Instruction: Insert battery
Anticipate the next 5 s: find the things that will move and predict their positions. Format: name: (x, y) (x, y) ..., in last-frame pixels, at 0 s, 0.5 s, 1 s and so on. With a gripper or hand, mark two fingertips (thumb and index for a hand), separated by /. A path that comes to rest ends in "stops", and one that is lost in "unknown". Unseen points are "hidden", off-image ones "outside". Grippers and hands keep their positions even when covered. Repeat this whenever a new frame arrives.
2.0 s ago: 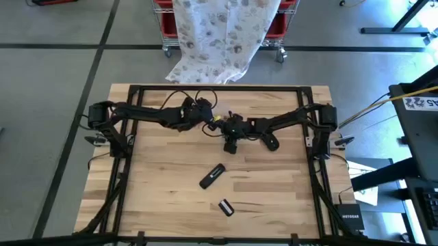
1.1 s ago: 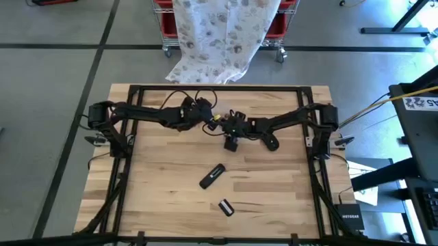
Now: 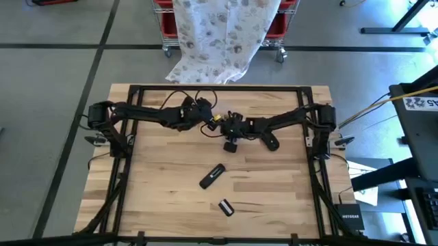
dark AA battery: hidden hidden hidden hidden hidden hidden hidden (253, 149) (266, 156) (277, 162) (282, 164)
left gripper: (218, 119)/(220, 116) (217, 122)/(219, 120) (217, 123)/(219, 120) (217, 123)/(219, 120) (217, 123)/(219, 120) (217, 123)/(219, 120) (217, 123)/(219, 120) (215, 122)/(217, 119) (212, 118)/(214, 115) (207, 115)/(209, 112) (207, 116)/(209, 113)
right gripper: (216, 124)/(218, 119) (218, 128)/(219, 122) (216, 127)/(217, 122) (215, 127)/(216, 123) (214, 128)/(215, 123) (214, 128)/(215, 123) (215, 129)/(217, 124) (223, 131)/(224, 126) (240, 128)/(242, 122) (258, 136)/(258, 129) (271, 151)/(269, 143)

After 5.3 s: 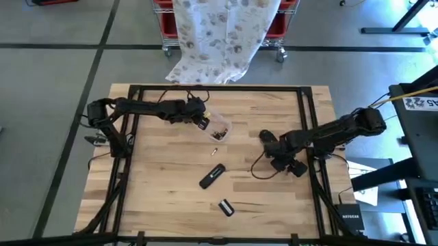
left gripper: (207, 117)/(209, 114) (207, 117)/(209, 114) (207, 117)/(209, 114) (207, 117)/(209, 115) (207, 118)/(209, 115) (207, 119)/(209, 116) (207, 118)/(209, 115) (194, 117)/(199, 113) (183, 113)/(191, 107) (182, 103)/(190, 96) (188, 97)/(196, 89)
right gripper: (277, 162)/(273, 154) (279, 164)/(275, 157) (282, 164)/(278, 157) (286, 162)/(284, 155) (288, 159)/(287, 153) (287, 155)/(287, 150) (283, 143)/(285, 139) (248, 119)/(250, 115) (231, 101)/(234, 96) (239, 96)/(242, 91) (241, 99)/(244, 93)

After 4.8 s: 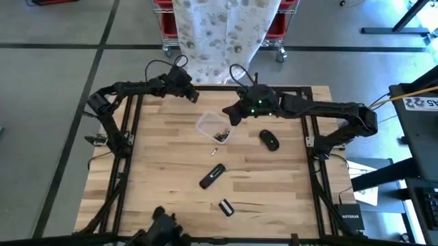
left gripper: (185, 96)/(194, 90) (190, 98)/(200, 89) (193, 98)/(202, 90) (194, 98)/(202, 91) (197, 99)/(204, 94) (198, 97)/(205, 93) (197, 97)/(206, 93) (193, 97)/(202, 95) (190, 101)/(196, 101) (187, 109)/(192, 107) (188, 114)/(194, 112)
operator's hand: outside outside outside outside outside outside outside (160, 243)/(164, 229) (155, 241)/(159, 226) (151, 242)/(155, 228) outside

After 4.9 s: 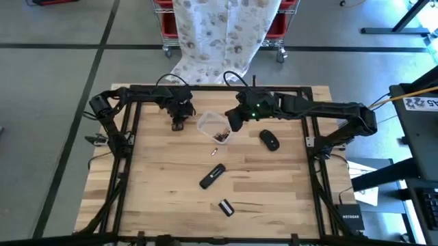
dark AA battery: hidden hidden hidden hidden hidden (211, 121) (212, 121) (212, 121) (212, 121) (209, 117) (205, 113)
left gripper: (190, 115)/(195, 113) (184, 111)/(189, 109) (188, 114)/(194, 111) (193, 116)/(198, 114) (199, 120)/(205, 118) (206, 125)/(211, 122) (201, 142)/(206, 139) (189, 166)/(193, 163) (176, 191)/(179, 188) (177, 185)/(180, 182) (177, 180)/(181, 176)
right gripper: (239, 100)/(242, 94) (239, 101)/(242, 95) (238, 102)/(241, 96) (238, 103)/(240, 97) (240, 100)/(243, 94) (244, 97)/(246, 91) (239, 106)/(242, 100) (230, 124)/(232, 118) (220, 141)/(222, 135) (222, 129)/(224, 123) (224, 117)/(226, 111)

